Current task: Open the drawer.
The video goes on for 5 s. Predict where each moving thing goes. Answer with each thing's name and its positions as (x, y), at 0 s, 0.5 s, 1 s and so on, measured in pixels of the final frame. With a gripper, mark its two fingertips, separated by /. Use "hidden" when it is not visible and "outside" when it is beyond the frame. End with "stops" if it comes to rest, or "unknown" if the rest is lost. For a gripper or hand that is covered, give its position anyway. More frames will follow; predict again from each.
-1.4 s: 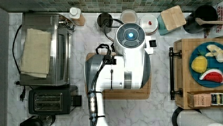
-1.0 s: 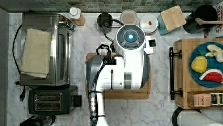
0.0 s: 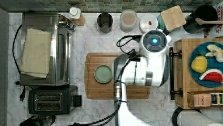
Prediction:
wooden drawer with black handle: (197, 73) (197, 73) (197, 73) (197, 73) (197, 73) (197, 73) (197, 73) (195, 73) (187, 73) (177, 73) (170, 73)
gripper: (157, 56)/(140, 57) (180, 57)/(162, 56) (180, 61)/(163, 60) (180, 68)/(163, 69) (177, 68)/(161, 68) (175, 67)/(159, 66) (174, 72)/(160, 70) (173, 74)/(159, 72) (164, 72)/(150, 71) (150, 72)/(137, 69) (137, 72)/(123, 70)

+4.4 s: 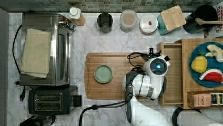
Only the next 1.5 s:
wooden drawer with black handle: (178, 73) (171, 73) (164, 73) (161, 73)
gripper: (154, 72)/(140, 69) (138, 72)/(124, 70) stops

